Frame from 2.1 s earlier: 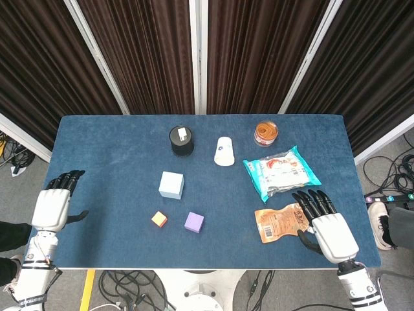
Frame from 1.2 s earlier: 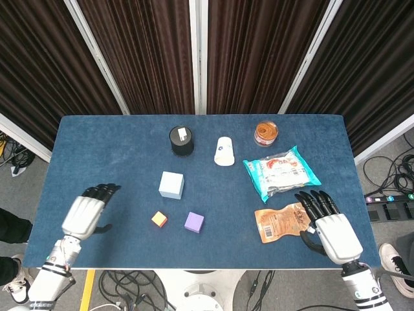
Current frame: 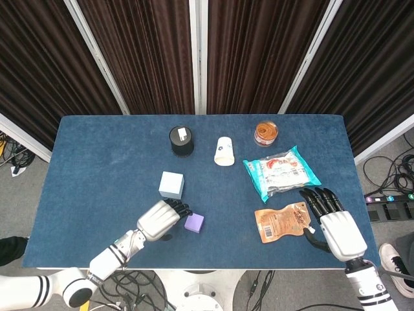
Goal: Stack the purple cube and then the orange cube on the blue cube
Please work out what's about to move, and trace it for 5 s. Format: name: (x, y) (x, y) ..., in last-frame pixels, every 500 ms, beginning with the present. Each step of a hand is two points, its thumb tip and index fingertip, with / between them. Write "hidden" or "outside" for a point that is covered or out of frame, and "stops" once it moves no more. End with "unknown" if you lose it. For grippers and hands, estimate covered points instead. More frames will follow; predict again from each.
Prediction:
purple cube: (194, 222) (194, 222) (194, 222) (194, 222) (194, 222) (190, 220) (182, 214) (169, 194) (170, 185) (171, 183) (170, 181)
left hand: (172, 236)/(192, 213) (175, 234)/(196, 209) (179, 232)/(201, 211) (182, 230)/(202, 212) (186, 229)/(204, 212) (181, 227)/(199, 211) (172, 223)/(190, 204) (160, 203)/(177, 184) (161, 194)/(179, 175) (163, 192)/(180, 173) (163, 189)/(179, 171)

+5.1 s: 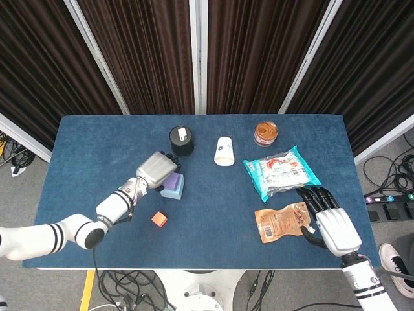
orange cube: (159, 219) (159, 219) (159, 219) (159, 219) (159, 219) (159, 219) (159, 219) (159, 219) (159, 219) (147, 213) (129, 191)
left hand: (162, 189)/(179, 170) (163, 188)/(179, 170) (162, 187)/(179, 164) (134, 193)/(149, 166) (116, 211)/(128, 187) (135, 221)/(150, 203) (151, 226)/(168, 211) (153, 225)/(169, 211) (152, 224)/(166, 211) (140, 217)/(154, 204) (123, 196)/(134, 182)

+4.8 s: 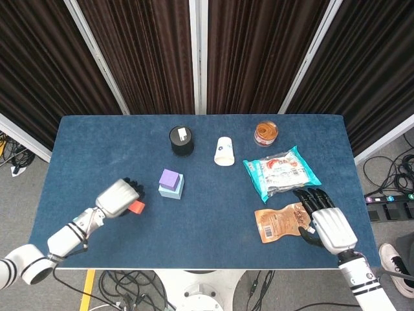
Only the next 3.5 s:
orange cube: (136, 207) (121, 172) (145, 168) (159, 173) (165, 175) stops
left hand: (129, 211)/(142, 198) (115, 178)/(124, 164) (139, 175)/(149, 160) (152, 178)/(163, 165) (158, 180)/(169, 166) (161, 179)/(174, 165) (151, 181)/(167, 160) (118, 180)/(135, 151)

